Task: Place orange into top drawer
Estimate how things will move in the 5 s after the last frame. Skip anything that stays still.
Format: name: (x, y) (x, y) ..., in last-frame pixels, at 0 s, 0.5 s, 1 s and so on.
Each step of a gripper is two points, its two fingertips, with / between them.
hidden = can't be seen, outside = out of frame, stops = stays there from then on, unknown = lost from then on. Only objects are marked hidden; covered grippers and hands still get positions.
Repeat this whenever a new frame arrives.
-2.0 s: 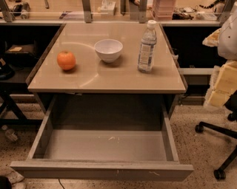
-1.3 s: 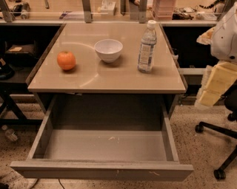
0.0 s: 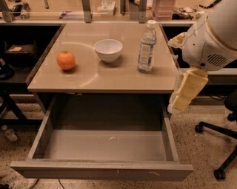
robot gripper: (173, 111)/(169, 44) (152, 110)/(157, 47) (130, 104)/(138, 53) (127, 105)/(135, 55) (114, 106)/(125, 58) (107, 106)/(120, 58) (92, 103)/(108, 58) (72, 85)/(91, 46) (70, 86)/(89, 47) (60, 73)/(79, 39) (57, 68)/(76, 35)

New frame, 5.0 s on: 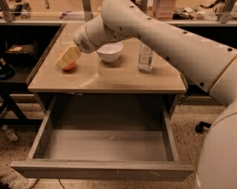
orange: (66, 61) (66, 61) (66, 61) (66, 61) (66, 61) (66, 61) (66, 61) (67, 59) (74, 55) (83, 62) (89, 75)
robot gripper: (57, 68)/(76, 35) (53, 69)/(72, 35) (49, 68)/(67, 34) (51, 72)/(67, 39) (54, 76)/(68, 44) (55, 73)/(66, 47) (56, 68)/(63, 52) (57, 66)/(64, 49) (64, 62)/(71, 45) (71, 69)/(79, 51) (75, 82)/(84, 64)

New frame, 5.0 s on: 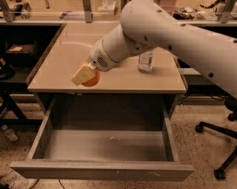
orange: (89, 75) (88, 81) (87, 87) (89, 107) (92, 116) (95, 121) (101, 126) (105, 130) (107, 130) (109, 130) (109, 132)
robot gripper: (75, 82)/(84, 64) (73, 88)/(83, 70) (70, 94)/(81, 75) (73, 113)/(83, 94) (76, 122)/(86, 104) (79, 127)/(90, 109) (86, 131)/(97, 114) (92, 134)/(101, 117) (94, 134)/(104, 118) (96, 135)/(105, 119) (97, 136)/(106, 121)

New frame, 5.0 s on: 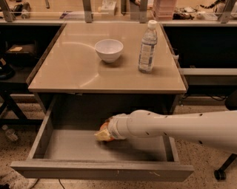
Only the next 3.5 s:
robot gripper: (97, 136)/(106, 121) (96, 136)/(106, 121) (96, 136)/(106, 121) (95, 138)/(108, 119) (91, 145)/(113, 114) (91, 144)/(114, 112) (89, 141)/(115, 105) (97, 139)/(124, 99)

